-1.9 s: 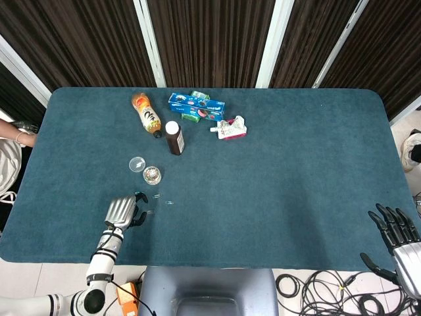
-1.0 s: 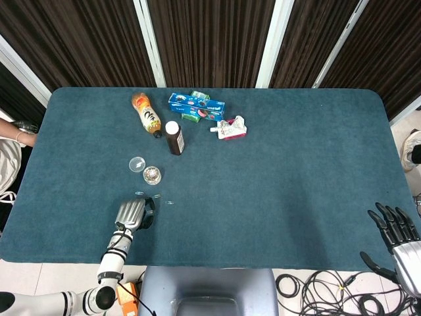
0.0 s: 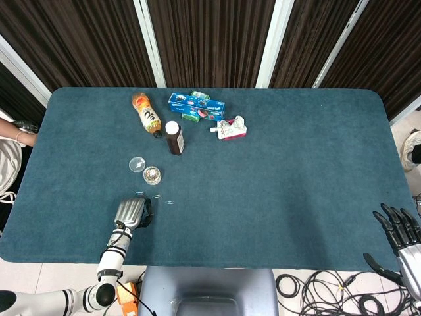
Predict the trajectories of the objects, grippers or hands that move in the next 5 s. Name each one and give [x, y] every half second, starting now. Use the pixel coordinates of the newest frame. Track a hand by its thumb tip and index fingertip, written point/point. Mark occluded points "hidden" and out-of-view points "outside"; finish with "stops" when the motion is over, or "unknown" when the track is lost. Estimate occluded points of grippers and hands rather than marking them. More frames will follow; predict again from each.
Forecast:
small paper clip: [151, 214] [148, 213] [147, 182] [152, 172] stops
left robot hand: [151, 215]/[151, 213] [149, 213]/[147, 211] [147, 182]/[146, 180] [153, 174]/[151, 171] [152, 177]/[154, 170] [159, 189]/[161, 181] [164, 205]/[165, 197] [168, 206]/[169, 199] [169, 205]/[168, 202] [168, 207]/[166, 204] [162, 199]/[161, 197]
right robot hand: [364, 254]/[374, 212] [365, 254]/[375, 212] [368, 253]/[380, 211] [372, 253]/[384, 211] [370, 253]/[382, 211] [369, 253]/[381, 211] [375, 253]/[389, 210] [376, 254]/[391, 211] stops

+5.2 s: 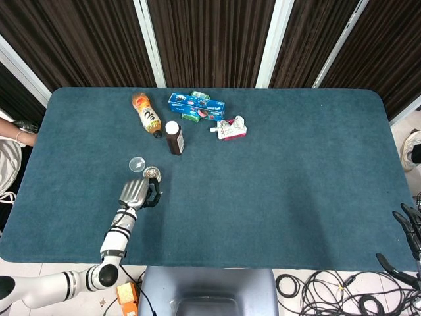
small paper clip: [160, 193] [149, 173] stops
left robot hand: [159, 194]/[158, 192] [149, 174]/[148, 172] [148, 174]/[147, 172] [151, 181]/[152, 175] [154, 194]/[155, 186] [151, 201]/[153, 193] [153, 199]/[155, 192] [154, 198]/[156, 194] [155, 199]/[156, 196] [155, 199]/[155, 196] [153, 194]/[153, 191]
right robot hand: [378, 254]/[393, 212] [377, 253]/[392, 211] [376, 253]/[391, 210] [375, 253]/[390, 210] [372, 254]/[386, 211] stops

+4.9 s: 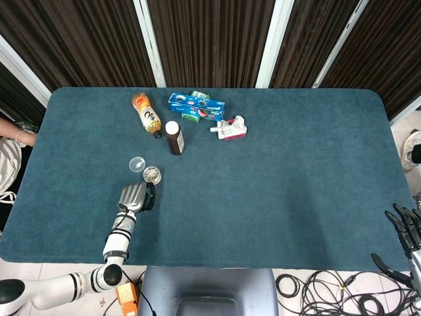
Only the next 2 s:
small paper clip: [155, 196] [151, 176] [149, 171] [151, 174] [151, 174]
left robot hand: [154, 197]/[154, 195] [150, 178]/[149, 175] [148, 172]/[147, 170] [149, 176]/[149, 169] [146, 184]/[147, 166]

